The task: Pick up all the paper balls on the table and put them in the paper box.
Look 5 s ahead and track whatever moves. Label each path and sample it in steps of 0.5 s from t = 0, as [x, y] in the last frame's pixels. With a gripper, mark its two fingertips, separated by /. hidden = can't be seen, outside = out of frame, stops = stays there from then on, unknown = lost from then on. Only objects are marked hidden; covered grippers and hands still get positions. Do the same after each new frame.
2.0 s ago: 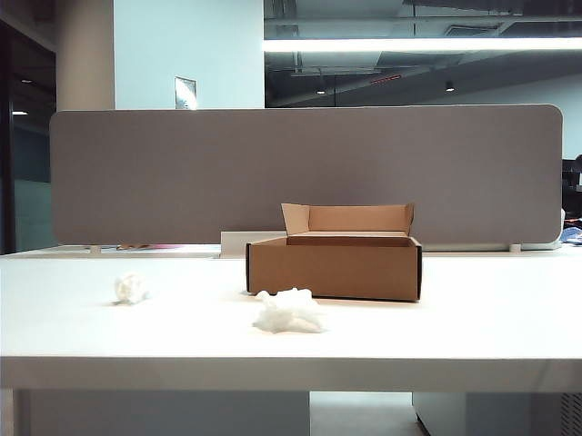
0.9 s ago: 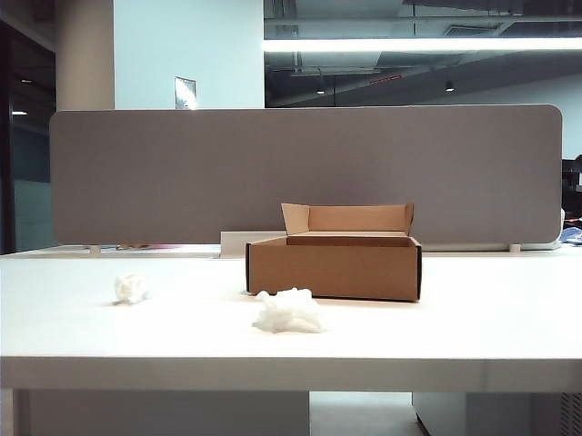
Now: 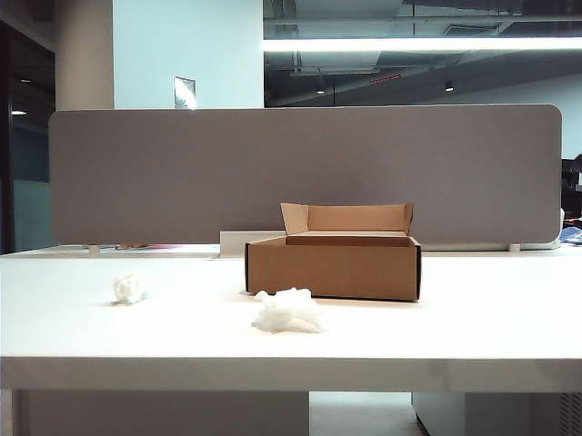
small white paper ball: [130, 288] [130, 288] [130, 288] [130, 288] [130, 288] [133, 276] [216, 198] hidden hidden hidden hidden
robot's left gripper: outside outside [65, 129]/[66, 128] [127, 223]/[130, 223] [110, 286]/[150, 292] [131, 288]/[138, 289] [265, 192]/[271, 192] [274, 215]/[312, 212] [256, 246]/[301, 234] [274, 287]/[320, 290] [285, 322]/[303, 325]

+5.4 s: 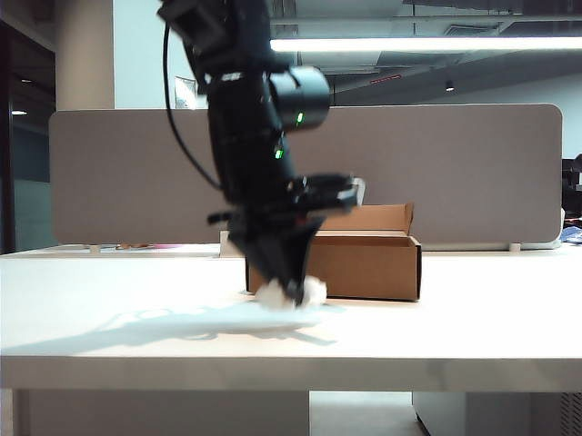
large white paper ball: [291, 293] [318, 212] hidden hidden hidden hidden hidden hidden hidden hidden hidden
round white paper ball: hidden hidden hidden hidden hidden hidden hidden hidden hidden [265, 229] [299, 166]
robot's left gripper: [294, 309]/[298, 309] [326, 193]/[328, 194] [309, 233]/[333, 243] [277, 174]/[317, 190] [211, 192]/[253, 197] [216, 239]/[257, 243] [227, 239]/[267, 240] [238, 243]/[270, 250] [259, 245]/[260, 245] [261, 206]/[262, 206] [299, 143]/[300, 143]

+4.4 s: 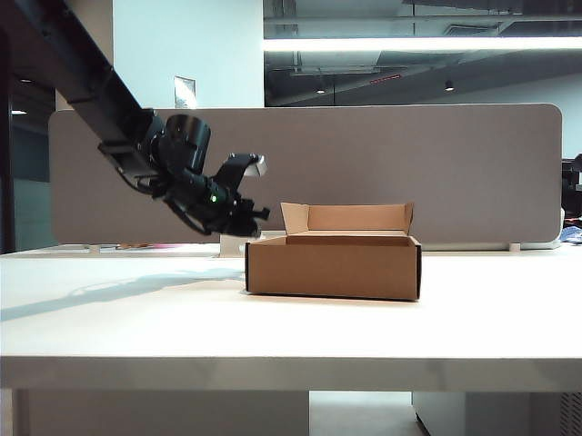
round white paper ball: [256, 248] [289, 184] hidden hidden hidden hidden hidden hidden hidden hidden hidden
robot's left gripper: [261, 231]/[262, 232] [277, 150]/[278, 149] [318, 167]/[333, 166] [280, 175]/[319, 170] [232, 71]/[239, 69] [103, 25]/[104, 24] [30, 92]/[31, 92] outside outside outside outside

